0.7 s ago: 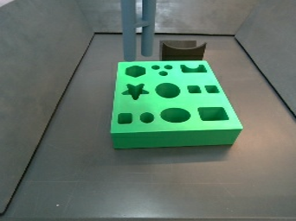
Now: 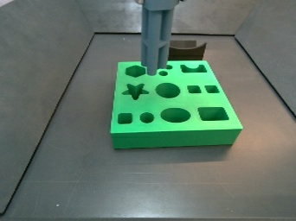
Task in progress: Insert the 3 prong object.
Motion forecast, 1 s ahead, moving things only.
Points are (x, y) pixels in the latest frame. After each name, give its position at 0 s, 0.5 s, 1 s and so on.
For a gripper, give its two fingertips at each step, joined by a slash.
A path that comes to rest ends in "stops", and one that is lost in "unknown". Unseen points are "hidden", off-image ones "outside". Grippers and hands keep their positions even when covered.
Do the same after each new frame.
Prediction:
blue three-prong object: (157, 27) (162, 30) (166, 34)
robot gripper: (141, 3)/(180, 0) (150, 11)/(184, 7) (157, 22)/(185, 18)

